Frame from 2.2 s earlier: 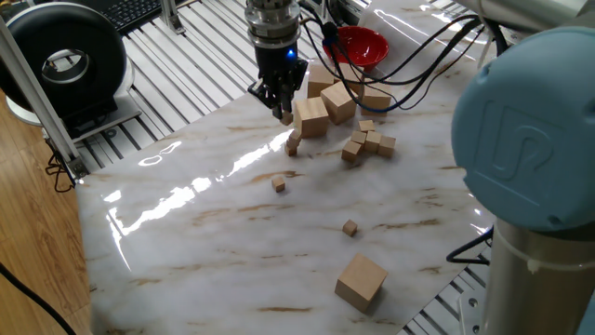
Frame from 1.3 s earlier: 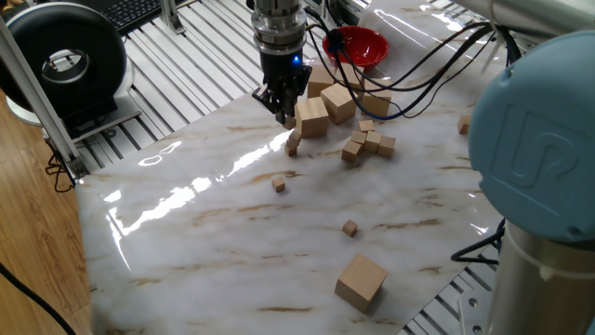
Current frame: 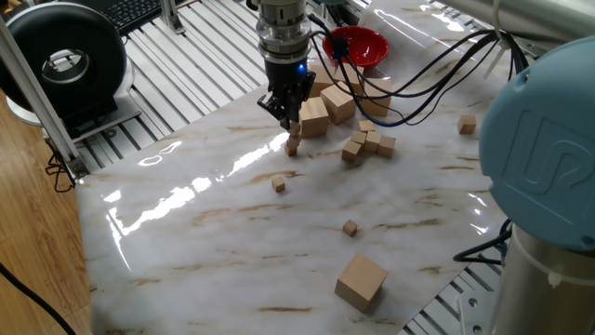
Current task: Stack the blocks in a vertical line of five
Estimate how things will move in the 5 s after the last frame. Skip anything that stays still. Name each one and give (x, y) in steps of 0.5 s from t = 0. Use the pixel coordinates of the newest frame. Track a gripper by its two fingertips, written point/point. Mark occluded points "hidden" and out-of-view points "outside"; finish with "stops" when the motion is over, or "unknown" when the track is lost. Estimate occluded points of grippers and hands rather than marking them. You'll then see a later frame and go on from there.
gripper: (286, 128)/(293, 123) (285, 129)/(294, 123) (285, 131)/(295, 123) (285, 132)/(296, 123) (285, 133)/(296, 124) (288, 132)/(299, 122) (285, 133)/(298, 123) (290, 130)/(303, 116) (290, 127)/(303, 113) (275, 133)/(290, 118) (262, 149)/(276, 135)

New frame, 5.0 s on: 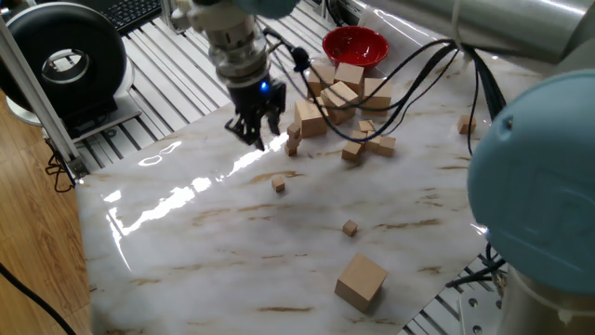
small wooden cube: (278, 183) (278, 183) (278, 184) (279, 185) (282, 189) (287, 189) (291, 185) (290, 177) (286, 163) (282, 143) (285, 124)
gripper: (262, 149)/(276, 135) (256, 171)/(268, 157) (264, 176)/(276, 162) (267, 184)/(278, 171) (272, 194)/(284, 182) (279, 193)/(289, 180) (283, 189)/(289, 181) (282, 184)/(289, 176) (278, 161)/(284, 155) (273, 146)/(280, 141) (276, 124)/(281, 119)

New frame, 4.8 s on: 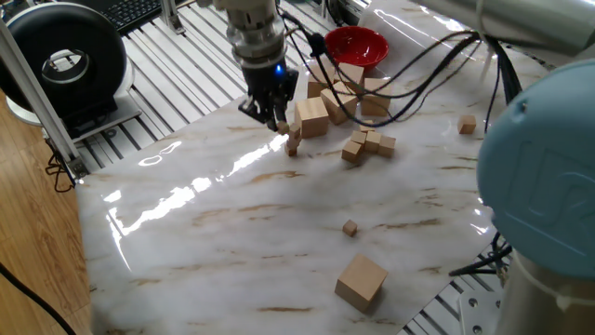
small wooden cube: (282, 128) (289, 119) (294, 114) (295, 115) (295, 118) (295, 120) stops
gripper: (274, 129)/(280, 124) (281, 117)/(286, 113) (287, 115)/(292, 110) (287, 117)/(293, 112) (287, 119)/(292, 114) (287, 122)/(293, 117) stops

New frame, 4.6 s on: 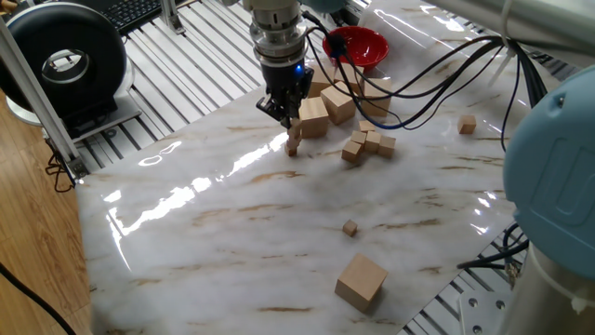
small wooden cube: (295, 123) (295, 124) (296, 125) (297, 126) (297, 127) (299, 139) (306, 169) (308, 175) stops
gripper: (287, 126)/(293, 121) (288, 126)/(293, 121) (289, 128)/(294, 123) (289, 129)/(295, 123) (288, 130)/(296, 123) (288, 131)/(298, 122) (288, 132)/(298, 122) (292, 132)/(302, 122) (290, 144)/(301, 135) (285, 159)/(297, 149) (288, 173)/(302, 159)

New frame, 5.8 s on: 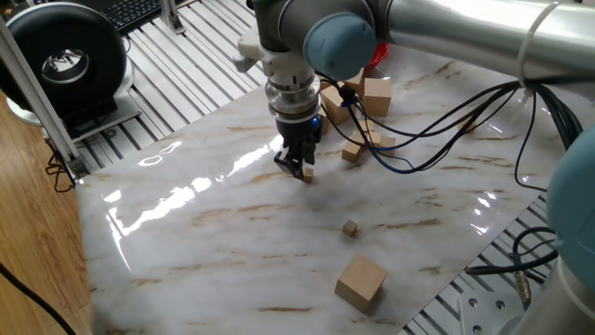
small wooden cube: (308, 175) (308, 175) (308, 175) (304, 172) (302, 167) (303, 154) (298, 145) (294, 128) (294, 121) stops
gripper: (299, 178)/(310, 163) (299, 178)/(308, 166) (298, 176)/(304, 168) (294, 176)/(301, 167) (292, 169)/(299, 161) (293, 153)/(300, 147) (291, 141)/(292, 140) (289, 123)/(289, 122) (288, 116)/(289, 116) stops

